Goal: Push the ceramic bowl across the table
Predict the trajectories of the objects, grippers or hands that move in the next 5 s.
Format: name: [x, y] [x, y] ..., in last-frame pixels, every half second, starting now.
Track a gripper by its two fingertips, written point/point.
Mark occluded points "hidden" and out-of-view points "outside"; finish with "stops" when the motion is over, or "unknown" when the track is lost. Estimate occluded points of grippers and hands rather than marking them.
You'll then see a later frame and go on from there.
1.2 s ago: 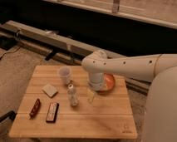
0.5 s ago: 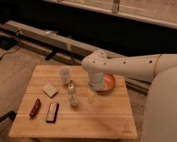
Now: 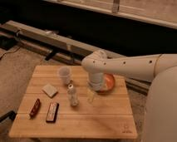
orange ceramic bowl: [102, 82] [102, 82] [102, 82] [102, 82] [102, 82] [102, 82] [102, 82] [102, 82] [102, 82] [104, 86] [106, 91]
robot's right gripper: [91, 103]/[104, 91] [91, 103]/[104, 91] [91, 103]/[104, 91] [96, 98]/[108, 87] [100, 95]/[111, 84] [100, 95]/[110, 85] [98, 96]/[108, 86] [97, 99]/[107, 89] [94, 102]/[105, 93] [93, 106]/[104, 97] [92, 113]/[104, 103]

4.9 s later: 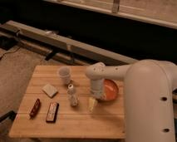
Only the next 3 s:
orange ceramic bowl: [106, 90] [106, 95] [106, 100] [105, 103] [105, 107] [104, 110] [103, 114]
robot's right gripper: [92, 112]/[103, 102] [91, 118]/[103, 108] [90, 124]/[103, 113] [89, 129]/[101, 118] [87, 134]/[100, 121] [86, 138]/[99, 125] outside/[98, 129]

